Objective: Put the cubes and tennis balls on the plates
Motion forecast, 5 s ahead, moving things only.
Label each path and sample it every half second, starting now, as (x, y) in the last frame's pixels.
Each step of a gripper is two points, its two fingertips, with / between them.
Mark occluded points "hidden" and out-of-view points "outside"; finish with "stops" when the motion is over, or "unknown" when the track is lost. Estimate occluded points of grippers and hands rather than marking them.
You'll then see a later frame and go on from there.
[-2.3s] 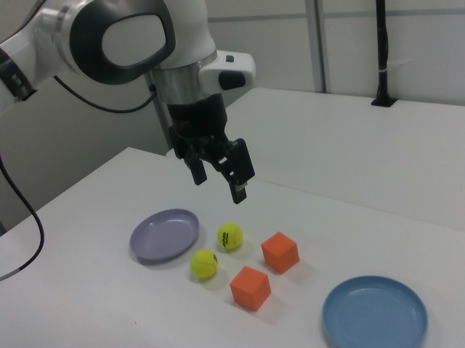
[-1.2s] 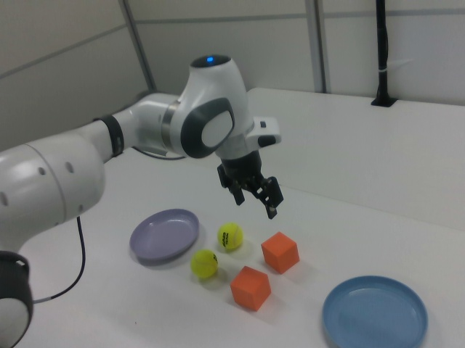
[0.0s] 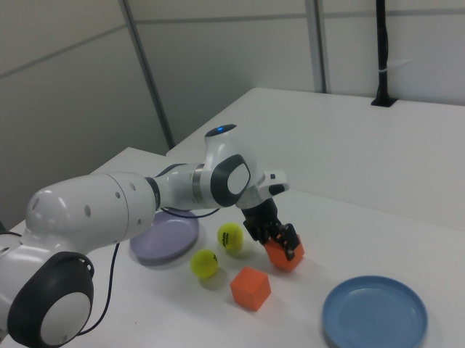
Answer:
orange cube: (284, 252) (337, 279) (361, 293) (363, 297) stops
orange cube: (251, 288) (251, 288) (251, 288) (251, 288) (251, 288) (277, 297) (305, 307) (331, 316) (344, 324) (348, 326) (348, 326)
yellow tennis ball: (230, 236) (230, 236) (230, 236) (230, 236) hidden hidden hidden (230, 236) (230, 236) (230, 236) (222, 231)
gripper: (292, 259)/(274, 254) (348, 266)/(328, 257) (372, 297)/(343, 282) (301, 269)/(271, 261) (251, 282)/(223, 279) (267, 299)/(244, 296) (315, 301)/(293, 296) (345, 327)/(317, 317) (337, 282)/(302, 268) (268, 223)/(239, 216) (241, 227)/(215, 224)

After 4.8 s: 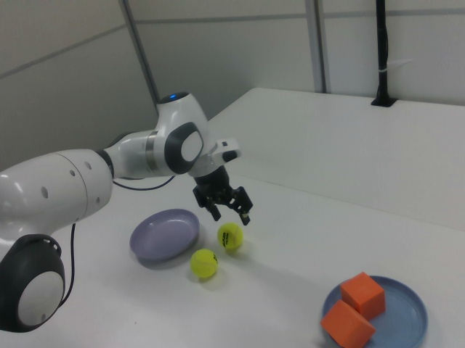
yellow tennis ball: (230, 236) (214, 226) (197, 216) (180, 206) (166, 217) (152, 228) (141, 237) stops
yellow tennis ball: (204, 263) (204, 263) (204, 263) (204, 263) (204, 263) (204, 263) (205, 261) (206, 252) (188, 244) (174, 239) (173, 241)
gripper: (247, 223)/(220, 219) (245, 233)/(220, 231) (230, 226)/(213, 225) (189, 205)/(172, 204) (191, 205)/(167, 202) (198, 241)/(173, 242) (216, 272)/(190, 273) (219, 258)/(200, 258) (190, 232)/(172, 234) (185, 226)/(161, 228) (222, 173)/(196, 167)

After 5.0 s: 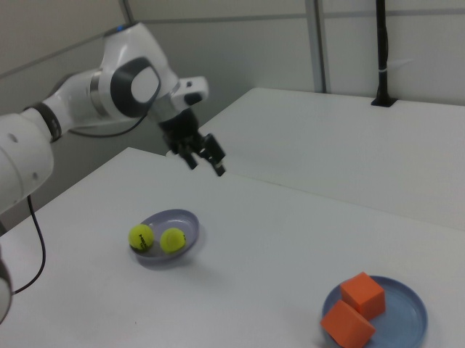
gripper: (222, 173)/(196, 167) (278, 186)/(255, 167) (299, 244)/(285, 208) (282, 248)/(269, 208) (279, 247)/(260, 206) (259, 247)/(237, 211) (241, 223)/(217, 195) (221, 203)/(195, 183) (226, 199)/(198, 182) (223, 197)/(195, 180) (221, 195)/(193, 179)

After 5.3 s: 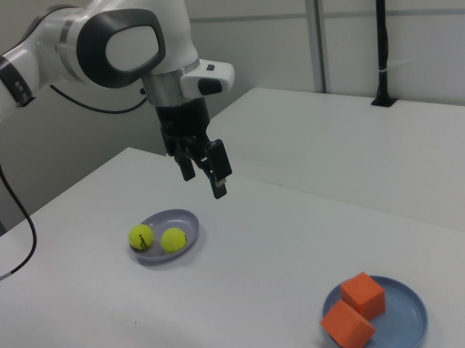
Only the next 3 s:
gripper: (221, 195)/(193, 180) (220, 195)/(192, 179) (214, 189)/(185, 174) stops

